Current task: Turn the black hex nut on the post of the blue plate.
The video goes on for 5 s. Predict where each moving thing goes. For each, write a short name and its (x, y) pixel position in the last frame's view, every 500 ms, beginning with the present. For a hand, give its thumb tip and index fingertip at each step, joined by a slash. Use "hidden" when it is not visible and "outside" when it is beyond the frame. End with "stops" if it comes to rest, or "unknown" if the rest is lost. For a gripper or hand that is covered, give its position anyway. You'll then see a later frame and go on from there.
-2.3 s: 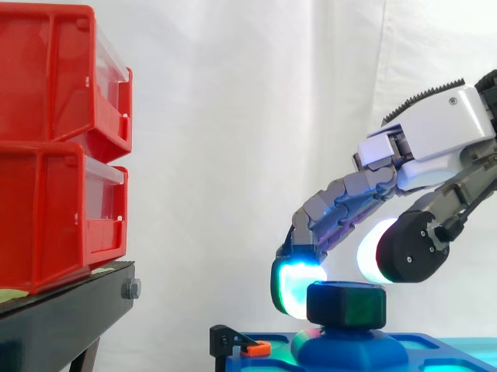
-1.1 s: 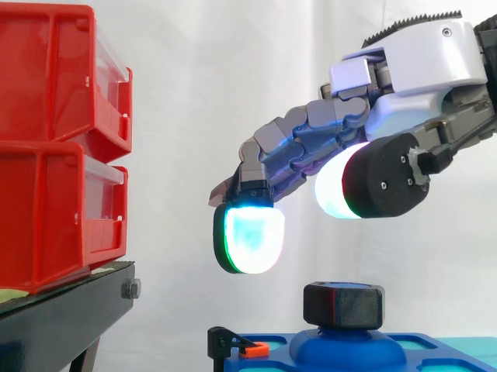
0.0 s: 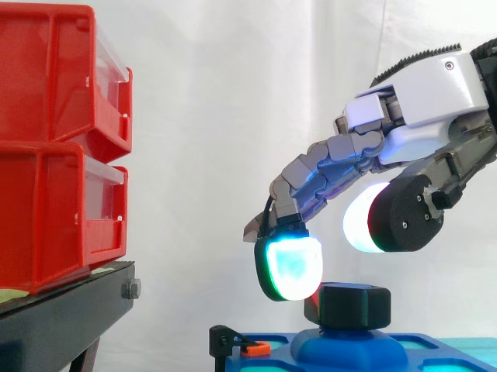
robot hand with glowing fingertips: (356, 241)/(300, 293) (369, 247)/(314, 293) (371, 236)/(332, 282) (342, 192)/(287, 251) (341, 197)/(275, 263) (353, 223)/(289, 286) (357, 232)/(296, 288) (370, 241)/(312, 289) (367, 216)/(306, 267) (365, 222)/(303, 274) (363, 227)/(300, 282)

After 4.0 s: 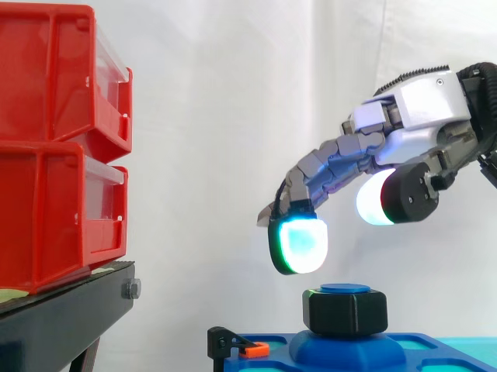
robot hand with glowing fingertips: (367, 216)/(306, 267) (365, 222)/(303, 274) (363, 227)/(300, 282) (362, 232)/(297, 290) (363, 250)/(293, 299) (369, 242)/(300, 292) (363, 223)/(293, 279) (346, 202)/(272, 264) (343, 206)/(272, 270) (350, 228)/(284, 291) (349, 238)/(283, 300)

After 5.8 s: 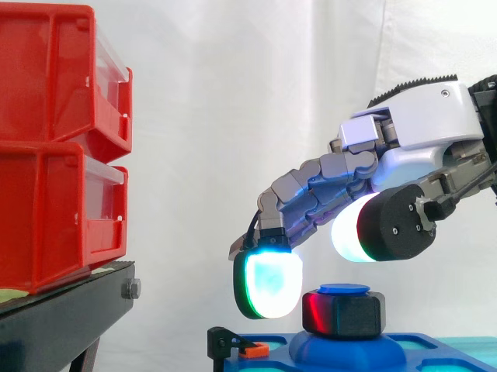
robot hand with glowing fingertips: (344, 251)/(276, 311) (351, 256)/(285, 311) (358, 261)/(294, 311) (350, 241)/(283, 292) (327, 214)/(253, 270) (339, 256)/(255, 309) (385, 303)/(282, 333) (386, 299)/(288, 326) (386, 295)/(294, 318) (377, 287)/(285, 304) (363, 277)/(268, 284)

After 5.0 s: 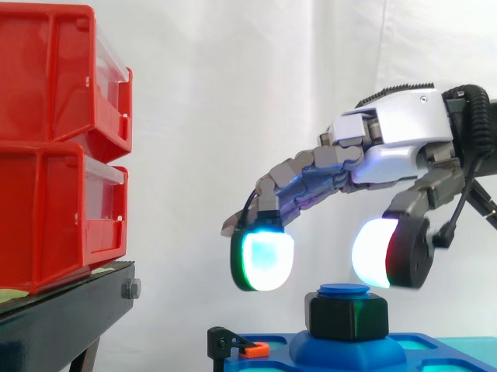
robot hand with glowing fingertips: (363, 277)/(268, 284) (366, 323)/(260, 318) (373, 335)/(270, 331) (373, 335)/(279, 334) (373, 340)/(280, 335) (375, 342)/(280, 335) (389, 305)/(284, 309) (407, 259)/(289, 278) (460, 204)/(337, 239) outside outside

